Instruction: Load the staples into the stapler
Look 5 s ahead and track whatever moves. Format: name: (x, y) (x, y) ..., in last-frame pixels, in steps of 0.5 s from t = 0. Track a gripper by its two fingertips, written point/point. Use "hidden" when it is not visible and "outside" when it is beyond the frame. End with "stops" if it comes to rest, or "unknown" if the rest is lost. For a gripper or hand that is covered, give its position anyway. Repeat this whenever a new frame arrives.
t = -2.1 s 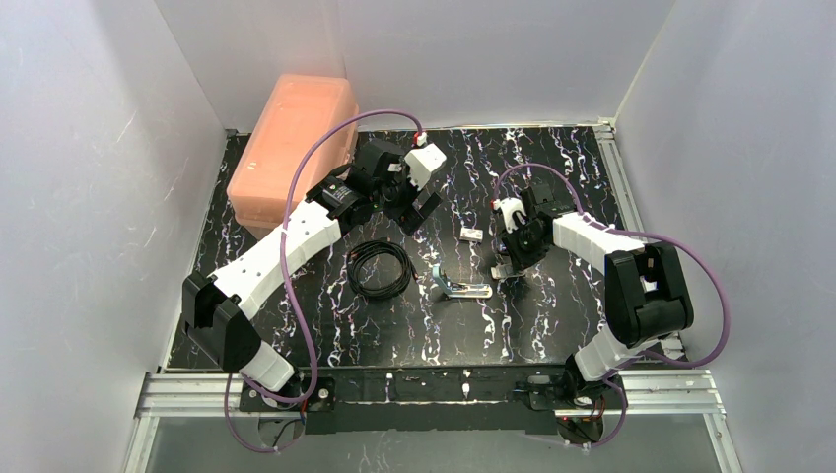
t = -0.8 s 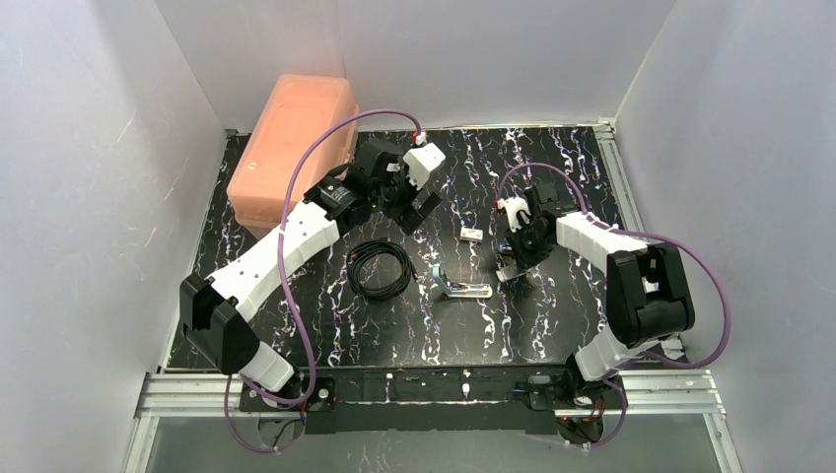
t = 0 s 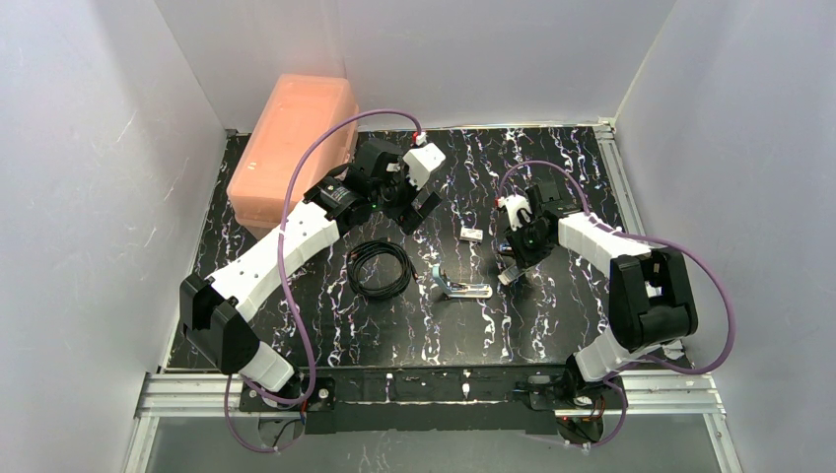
robot's right gripper: (519, 266)/(525, 262) (519, 270)/(524, 266) (521, 269)/(524, 268) (522, 262)/(523, 261) (524, 258)/(525, 257) (528, 279)/(530, 277) (530, 291)/(537, 279) (543, 317)/(548, 296) (539, 325)/(541, 301) (524, 330)/(524, 305) (521, 333)/(522, 310)

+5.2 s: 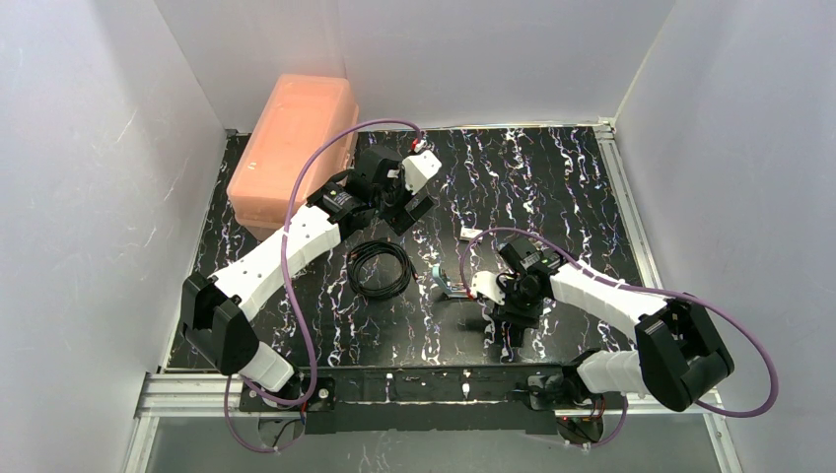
robot's left gripper: (381, 183)/(409, 214) (381, 183)/(409, 214) (381, 184)/(408, 215) (381, 183)/(409, 215) (386, 189)/(415, 218) (419, 214)/(441, 224) (446, 226)/(457, 223) (460, 230)/(469, 227) (466, 232)/(471, 230) stops
robot's right gripper: (522, 326)/(523, 307) (522, 322)/(523, 307) (522, 325)/(522, 312) (521, 321)/(521, 317) (505, 304)/(505, 300) (479, 249)/(480, 245) (472, 237)/(473, 233) stops

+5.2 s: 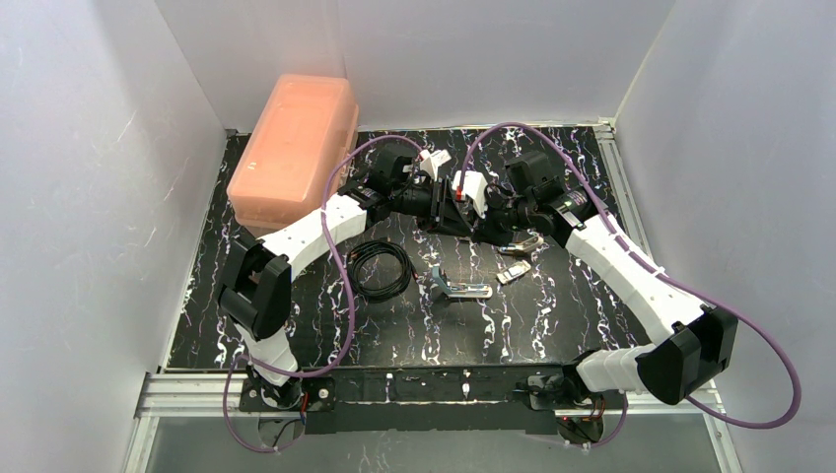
robot's left gripper: (468, 234)/(471, 232) (469, 235)/(472, 233) (471, 236)/(474, 236) (474, 236)/(475, 235) (472, 239)/(473, 239) (462, 236)/(463, 237) (464, 232)/(464, 233) (464, 232)/(465, 233) (464, 234)/(464, 235) (458, 234)/(463, 243) (450, 234)/(467, 236)

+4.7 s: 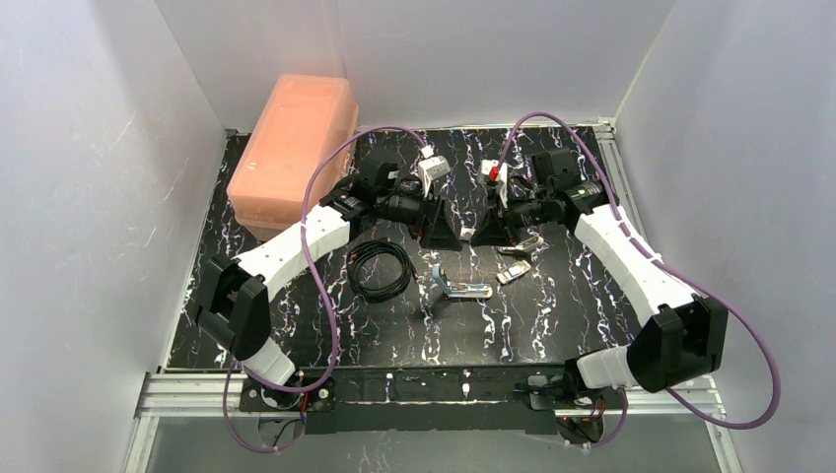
robot's left gripper: (453, 235)/(463, 246) (458, 231)/(475, 224) (468, 231)/(481, 219) (475, 225)/(481, 219) (477, 223)/(480, 220) (477, 224)/(481, 220) (475, 222)/(478, 219) (449, 220)/(458, 216) (461, 232)/(471, 224) (470, 239)/(479, 232) (435, 231)/(447, 226)
robot's right gripper: (470, 241)/(470, 239) (482, 227)/(482, 225) (481, 226)/(482, 224) (480, 226)/(480, 225) (480, 227)/(480, 225) (479, 226)/(480, 225) (480, 227)/(480, 226) (482, 235)/(482, 233) (478, 236)/(479, 235) (478, 239)/(479, 237) (476, 260)/(478, 257)

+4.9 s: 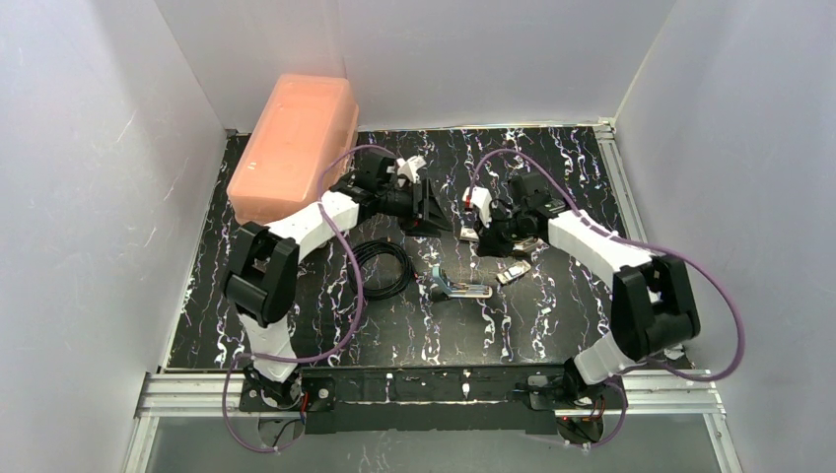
robot's left gripper: (443, 235)/(453, 229) (429, 238)/(441, 234) (419, 235)/(435, 236) (410, 233)/(428, 244) (410, 232)/(427, 247) (410, 231)/(426, 247) (410, 229)/(426, 245) (410, 230)/(426, 245) (428, 233)/(446, 235) (470, 225)/(483, 220) (478, 227)/(488, 222)
robot's right gripper: (478, 252)/(478, 251) (475, 267)/(481, 254) (507, 269)/(514, 253) (551, 318)/(552, 298) (553, 321)/(550, 302) (550, 315)/(547, 300) (548, 311)/(547, 306) (543, 314)/(543, 311) (514, 251)/(514, 248) (495, 224)/(496, 220) (493, 224)/(495, 221)

